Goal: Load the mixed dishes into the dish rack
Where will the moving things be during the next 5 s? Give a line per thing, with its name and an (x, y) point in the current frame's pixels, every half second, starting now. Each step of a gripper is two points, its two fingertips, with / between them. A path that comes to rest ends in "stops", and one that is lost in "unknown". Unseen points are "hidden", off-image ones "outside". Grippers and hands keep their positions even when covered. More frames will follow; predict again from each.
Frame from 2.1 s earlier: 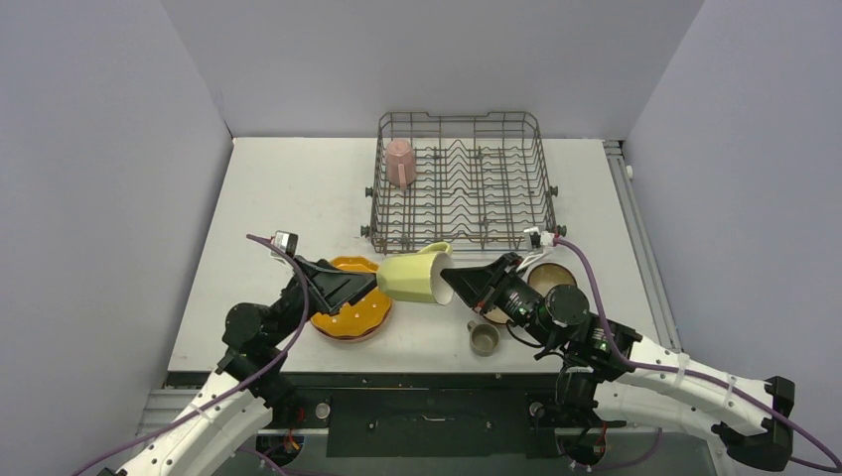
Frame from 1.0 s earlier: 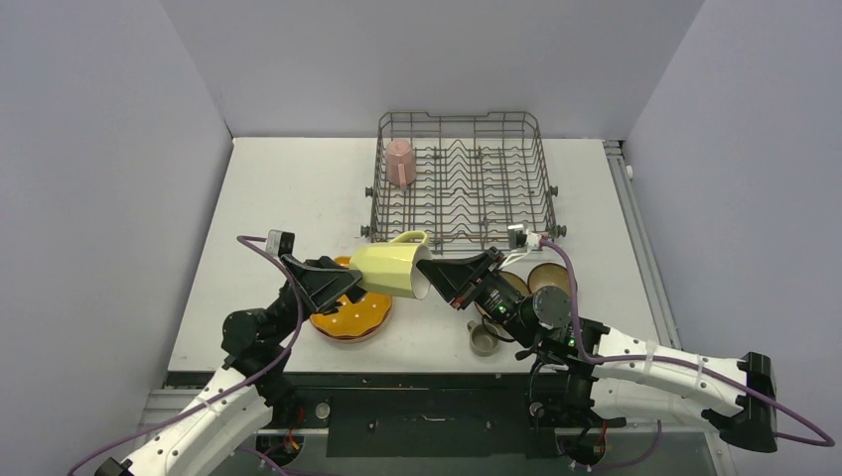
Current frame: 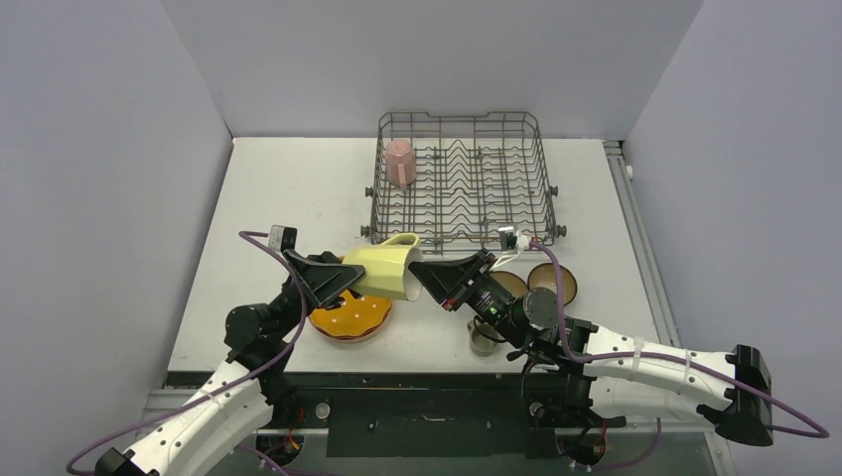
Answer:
yellow-green mug: (383, 270) (384, 270) (387, 272) (388, 270) (388, 261) (390, 252) (393, 240) (397, 224) (403, 208) hidden hidden
robot's left gripper: (383, 264)/(362, 263) (383, 264)/(365, 264) (385, 267)/(371, 266) (382, 264)/(370, 263) (386, 266)/(381, 262) (377, 254)/(385, 252) (366, 236)/(386, 230) (373, 212)/(402, 206) (378, 191)/(409, 185) (387, 180)/(416, 174) (393, 183)/(421, 178)
robot's right gripper: (412, 264)/(412, 264) (413, 264)/(413, 264) (418, 267)/(418, 266) (434, 263)/(436, 261) (450, 267)/(455, 265) (471, 275)/(478, 273) (483, 280)/(491, 278) stops

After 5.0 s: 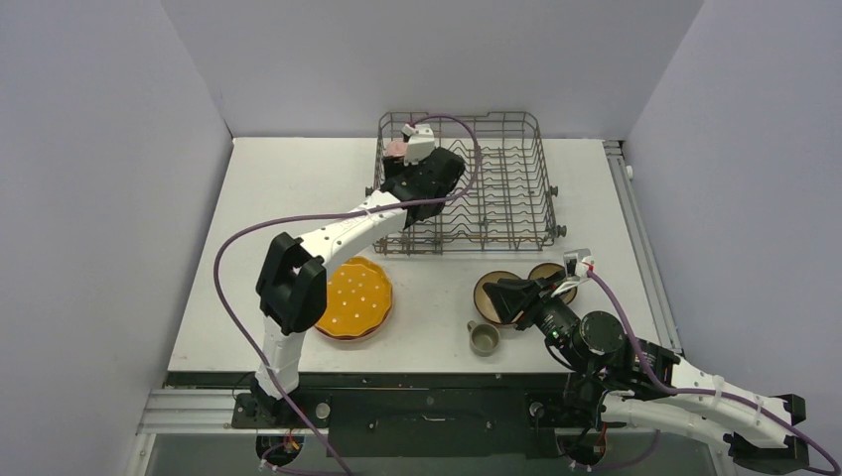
robot's right gripper: (484, 283)/(493, 281) (481, 284)/(491, 281) (478, 285)/(489, 281) (479, 283)/(490, 280) (479, 283)/(490, 279) (478, 283)/(489, 280) (478, 285)/(488, 282) (477, 286)/(488, 283) (477, 287)/(488, 284) (484, 288)/(495, 285) (497, 288)/(511, 287)

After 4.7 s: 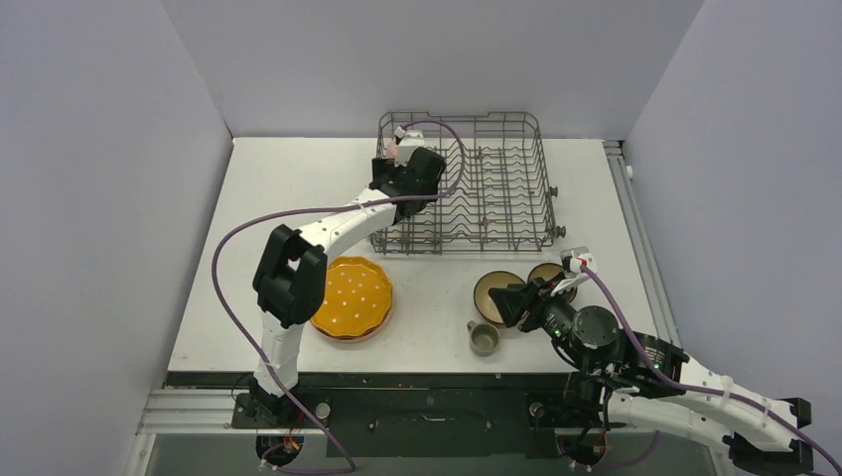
small grey cup: (483, 338) (483, 338) (483, 338) (483, 338) (483, 338) (483, 338) (483, 338) (483, 339) (479, 337) (469, 327) (458, 318)
robot's left gripper: (384, 189)/(419, 187) (392, 200)/(430, 204) (389, 233)/(426, 241) (392, 267)/(426, 279) (399, 296)/(427, 308) (404, 319)/(431, 331) (403, 325)/(430, 337) (402, 326)/(429, 337) (403, 328)/(429, 339) (415, 330)/(436, 341) (424, 326)/(437, 340)
robot's right gripper: (490, 288)/(502, 286) (497, 296)/(511, 294) (495, 309)/(510, 309) (494, 320)/(509, 321) (498, 331)/(512, 332) (499, 336)/(509, 337) (496, 337)/(503, 338) (498, 338)/(498, 338) (496, 336)/(496, 336) (486, 326)/(486, 326) (473, 319)/(473, 319)

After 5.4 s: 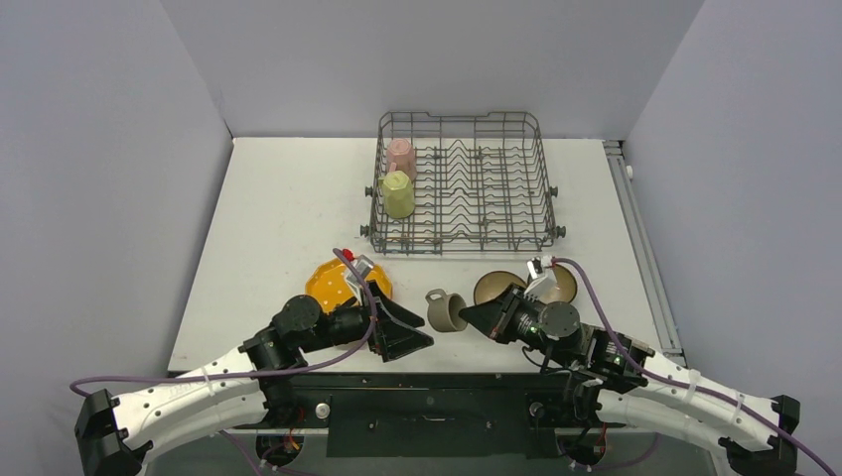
small grey cup: (446, 312) (431, 309) (423, 311) (423, 313) (426, 314) (429, 315) (432, 311) (434, 310) (435, 312) (424, 280) (417, 249)
robot's left gripper: (425, 321)/(433, 337) (425, 316)/(430, 332) (426, 312)/(426, 329) (425, 312)/(424, 327) (428, 313)/(427, 323) (431, 311)/(430, 323) (434, 308)/(433, 318) (435, 308)/(435, 316) (436, 309)/(436, 318) (420, 278)/(428, 286) (402, 247)/(420, 254)
robot's right gripper: (460, 311)/(460, 311) (445, 309)/(445, 309) (435, 312)/(435, 312) (436, 313)/(436, 313) (439, 314)/(439, 314) (440, 317)/(440, 317) (442, 314)/(442, 314) (443, 313)/(443, 313) (455, 311)/(455, 315) (475, 308)/(477, 313) (484, 310)/(489, 315)

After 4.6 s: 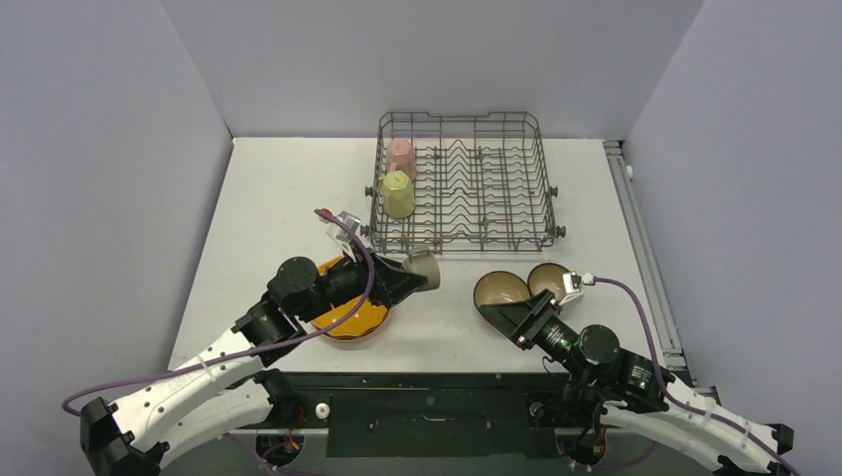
small grey cup: (421, 271) (416, 241) (410, 226) hidden (397, 217) (396, 221) stops
robot's left gripper: (413, 268)/(424, 275) (399, 239)/(418, 247) (393, 222)/(413, 234) (391, 216)/(407, 232) (384, 207)/(399, 223) (390, 207)/(403, 222) (389, 216)/(402, 231) (388, 216)/(401, 230) (389, 217)/(402, 231) (389, 217)/(402, 231) (388, 208)/(409, 233)
robot's right gripper: (479, 307)/(481, 312) (487, 310)/(493, 314) (493, 311)/(500, 314) (494, 313)/(502, 316) stops

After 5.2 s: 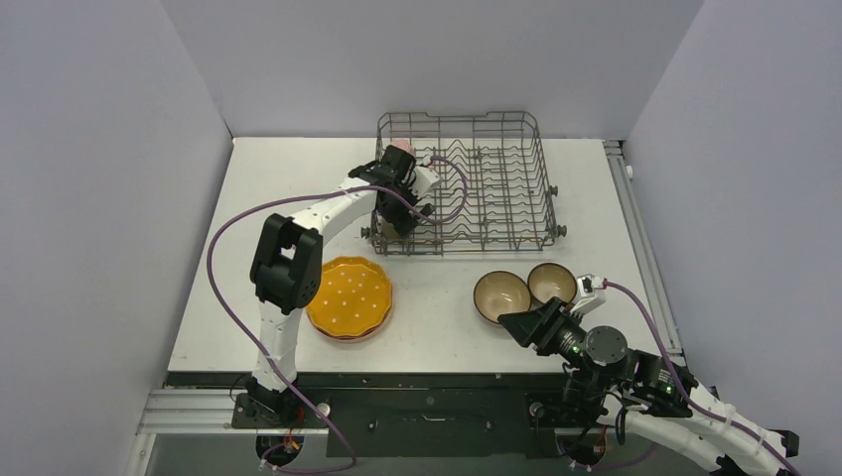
robot's left gripper: (388, 209)/(409, 233) (388, 208)/(410, 233) (395, 205)/(417, 232) (405, 210)/(427, 241) (392, 211)/(424, 237) (382, 233)/(416, 250) (378, 260)/(411, 275) (370, 282)/(401, 298) (369, 290)/(400, 306) stops
robot's right gripper: (498, 317)/(508, 319) (500, 318)/(510, 321) (510, 310)/(520, 313) (520, 303)/(534, 306) (535, 298)/(551, 302) (535, 302)/(551, 305) (527, 305)/(539, 309) (525, 310)/(540, 316) (520, 309)/(532, 317) (519, 313)/(523, 316) (519, 314)/(519, 315)

